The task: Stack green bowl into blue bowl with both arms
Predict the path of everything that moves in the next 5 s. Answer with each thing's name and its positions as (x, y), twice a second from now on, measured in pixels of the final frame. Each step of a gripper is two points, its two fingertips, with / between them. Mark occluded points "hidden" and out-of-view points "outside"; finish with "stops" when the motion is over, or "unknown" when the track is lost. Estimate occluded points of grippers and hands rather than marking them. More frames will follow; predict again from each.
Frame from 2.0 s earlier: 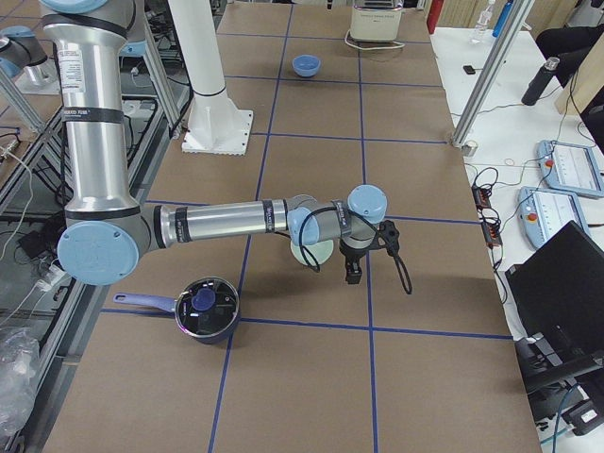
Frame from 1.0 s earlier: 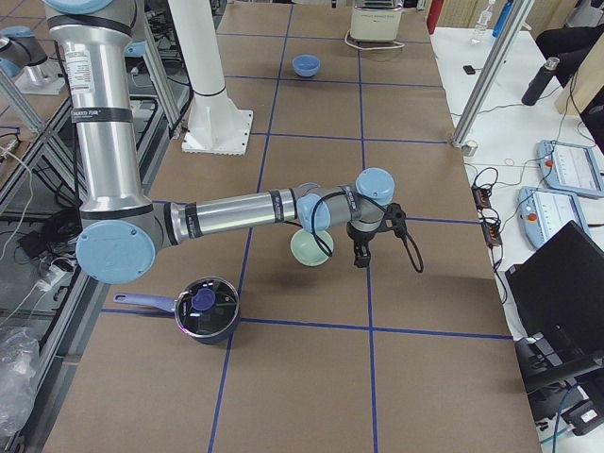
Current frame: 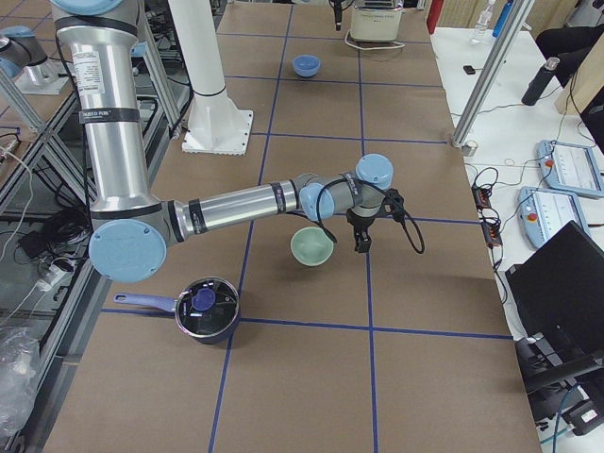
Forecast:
blue bowl: (306, 66) (306, 66) (306, 66) (306, 66) (306, 66) (306, 66) (307, 66) (308, 66) (312, 68) (322, 72) (328, 82)
robot's left gripper: (336, 23)/(337, 29) (328, 38)/(329, 43) (317, 43)/(317, 49) (312, 50)/(311, 55) (310, 53)/(309, 57) (308, 56)/(307, 59) (308, 58)/(307, 60) (308, 59)/(308, 59) (309, 59)/(309, 59) (319, 65)/(319, 66) (328, 71)/(328, 71)

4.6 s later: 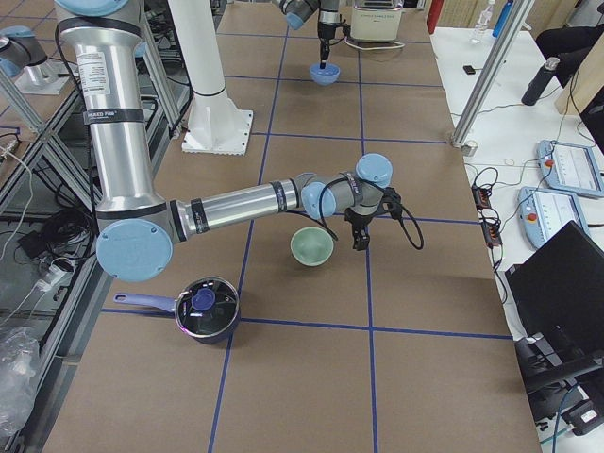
blue bowl: (325, 74) (329, 85) (334, 96) (337, 107) (337, 115) (337, 123) (337, 127) stops
robot's left gripper: (321, 67)/(321, 67) (329, 73)/(329, 73) (332, 87)/(332, 88) (332, 99)/(332, 100) (333, 111)/(333, 112) (333, 117)/(333, 118) (331, 119)/(331, 120) (330, 120)/(331, 120) (330, 119)/(331, 121) (330, 116)/(332, 122) (334, 111)/(337, 117)

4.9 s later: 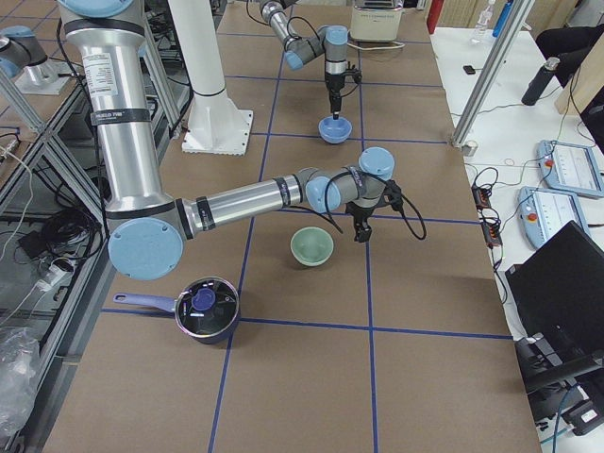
robot's left gripper: (333, 112)/(335, 119) (340, 100)/(343, 106) (347, 83)/(350, 88) (353, 70)/(354, 75) (351, 61)/(352, 67) stops
robot's right gripper: (348, 213)/(357, 238) (345, 220)/(355, 243) (334, 236)/(344, 260) (324, 248)/(333, 271) (320, 254)/(327, 277) (318, 250)/(326, 273) (316, 250)/(323, 271) (315, 253)/(321, 270) (316, 256)/(320, 267) (317, 257)/(319, 265) (318, 260)/(319, 262)

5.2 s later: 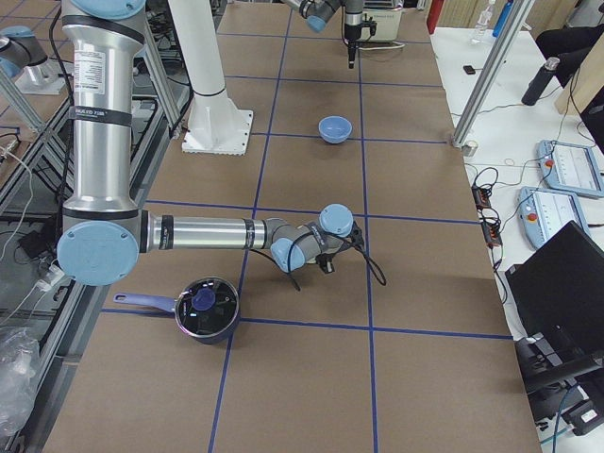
green bowl: (311, 244) (318, 230) (325, 214) (338, 185) (343, 162) (343, 144) (343, 125) (341, 116) (338, 111) (335, 114) (333, 116)
robot's right gripper: (318, 260)/(319, 261) (323, 253)/(323, 254) (334, 228)/(334, 229) (347, 204)/(347, 205) (352, 181)/(352, 182) (354, 160)/(355, 161) (351, 140)/(351, 141) (342, 127)/(342, 127) (340, 121)/(340, 122) (338, 123)/(338, 124) (336, 126)/(336, 127)

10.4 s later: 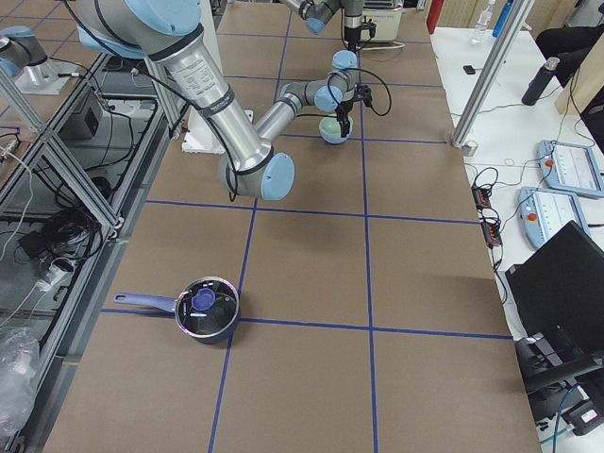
robot's left gripper: (350, 61)/(350, 68) (350, 61)/(350, 68) (350, 60)/(349, 67) (350, 48)/(348, 56) (350, 31)/(348, 39) (347, 19)/(344, 27) (341, 14)/(340, 22) (337, 7)/(335, 15) stops
robot's right gripper: (339, 122)/(343, 136) (341, 114)/(346, 132) (344, 124)/(349, 142) (357, 141)/(363, 163) (364, 166)/(369, 189) (367, 203)/(368, 228) (366, 241)/(369, 269) (348, 269)/(348, 298) (342, 272)/(341, 301) stops

